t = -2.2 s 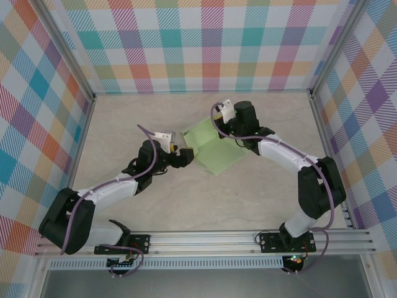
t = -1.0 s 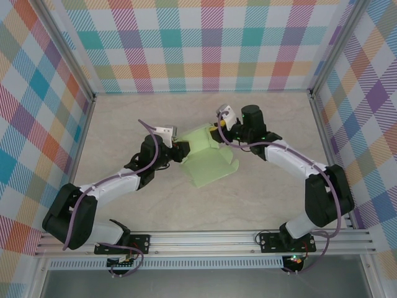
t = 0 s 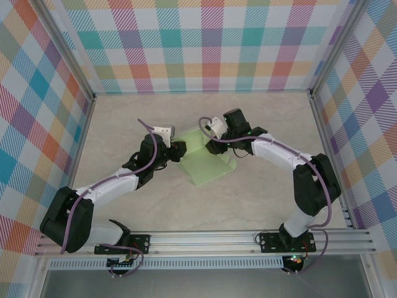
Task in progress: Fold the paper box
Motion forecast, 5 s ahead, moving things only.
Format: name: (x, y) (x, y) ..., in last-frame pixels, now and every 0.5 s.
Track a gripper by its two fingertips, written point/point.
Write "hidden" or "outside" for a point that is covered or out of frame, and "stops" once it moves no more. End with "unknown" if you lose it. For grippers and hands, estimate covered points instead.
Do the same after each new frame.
robot's right gripper: (207, 146)/(213, 140) (204, 138)/(206, 137) (204, 135)/(206, 134) (202, 135)/(205, 133) (204, 138)/(210, 133) (203, 134)/(209, 129) (201, 132)/(207, 128) (203, 135)/(207, 132) (204, 133)/(204, 133) (202, 131)/(206, 129) (201, 130)/(202, 129)

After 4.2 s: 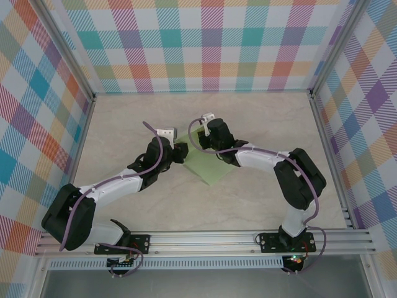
light green paper box: (206, 154) (207, 153) (208, 152) (208, 151) (206, 160) (206, 162) (205, 165) stops
robot's left gripper: (180, 144)/(186, 145) (183, 144)/(188, 144) (182, 144)/(188, 144) (183, 144)/(188, 145) (182, 147)/(188, 148) (185, 143)/(191, 145) (188, 142)/(192, 144) (191, 141)/(195, 145) stops
robot's right gripper: (202, 132)/(204, 131) (201, 130)/(207, 128) (200, 130)/(205, 128) (200, 130)/(205, 127) (201, 139)/(206, 133) (214, 146)/(218, 136) (220, 155)/(222, 143) (220, 158)/(221, 147) (219, 159)/(218, 152) stops

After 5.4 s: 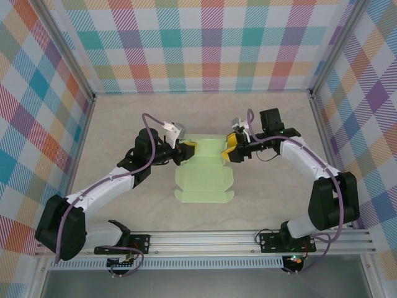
light green paper box: (204, 168) (204, 169) (204, 170) (205, 172) (208, 173) (210, 175) (210, 175) (210, 174) (210, 171) (210, 166) (211, 163)
robot's left gripper: (193, 141)/(197, 145) (193, 142)/(197, 146) (193, 144)/(197, 148) (195, 145)/(199, 149) (199, 146)/(203, 151) (206, 149)/(210, 156) (198, 149)/(207, 161) (193, 148)/(201, 157) (197, 148)/(203, 155) (203, 144)/(207, 149) (206, 141)/(212, 149)
robot's right gripper: (222, 155)/(222, 145) (221, 151)/(221, 145) (218, 151)/(219, 145) (221, 158)/(224, 146) (227, 154)/(232, 140) (231, 153)/(238, 139) (233, 136)/(252, 126) (230, 136)/(245, 132) (228, 145)/(239, 143) (221, 149)/(231, 149) (218, 147)/(227, 147)

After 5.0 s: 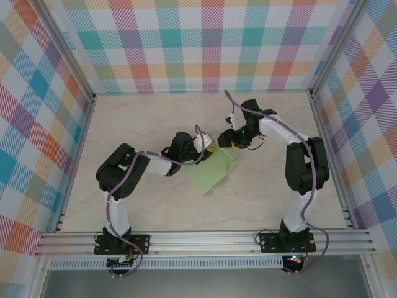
light green paper box: (211, 163) (210, 159) (211, 158) (212, 158) (214, 157) (215, 156) (215, 156) (214, 154) (209, 153) (207, 155) (206, 157)
robot's left gripper: (207, 141)/(212, 149) (207, 134)/(212, 143) (213, 137)/(216, 142) (216, 137)/(218, 141) (217, 137)/(218, 138) (216, 136)/(217, 137) (217, 136)/(218, 137) (217, 132)/(218, 134) (216, 132)/(218, 134) (209, 135)/(214, 143) (189, 126)/(197, 133)
robot's right gripper: (218, 147)/(227, 148) (220, 141)/(229, 142) (219, 142)/(227, 143) (217, 140)/(225, 143) (221, 137)/(230, 141) (233, 129)/(242, 135) (227, 134)/(232, 138) (222, 131)/(226, 135) (220, 131)/(224, 135) (217, 135)/(225, 142) (213, 120)/(228, 125)

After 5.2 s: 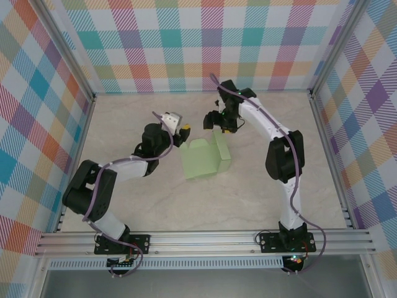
light green paper box: (205, 157) (203, 158) (203, 159) (203, 159) (202, 159) (200, 160) (201, 160) (201, 160) (200, 160) (197, 157) (192, 151)
robot's left gripper: (176, 119)/(187, 125) (152, 128)/(167, 131) (148, 134)/(163, 135) (147, 135)/(163, 137) (147, 136)/(163, 137) (147, 136)/(163, 138) (148, 137)/(163, 139) (148, 138)/(163, 139) (148, 138)/(163, 140) (148, 138)/(163, 140) (144, 138)/(163, 138)
robot's right gripper: (208, 129)/(223, 131) (207, 136)/(223, 133) (203, 141)/(218, 137) (206, 144)/(218, 140) (208, 143)/(216, 140) (206, 145)/(216, 140) (202, 142)/(217, 137) (204, 143)/(214, 139) (206, 142)/(213, 139) (206, 142)/(213, 139) (203, 130)/(211, 129)

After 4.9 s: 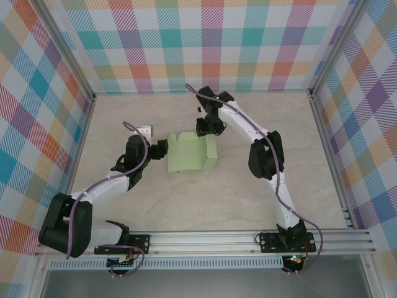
light green paper box: (192, 152) (190, 146) (189, 140) (189, 144) (189, 146) (188, 149) (197, 153) (201, 161) (203, 166) (205, 169) (206, 171)
robot's left gripper: (146, 140)/(163, 140) (138, 142)/(156, 135) (150, 147)/(164, 139) (163, 142)/(169, 139) (168, 141)/(170, 141) (171, 142)/(171, 142) (188, 137)/(188, 137) (196, 136)/(199, 143) (177, 138)/(186, 146) (165, 158)/(180, 163) (173, 168)/(189, 178)
robot's right gripper: (202, 135)/(210, 134) (204, 134)/(212, 135) (202, 128)/(208, 130) (201, 133)/(208, 135) (201, 135)/(207, 137) (202, 136)/(214, 140) (231, 125)/(242, 131) (233, 143)/(242, 145) (226, 146)/(234, 143) (231, 143)/(241, 145) (227, 149)/(236, 142)

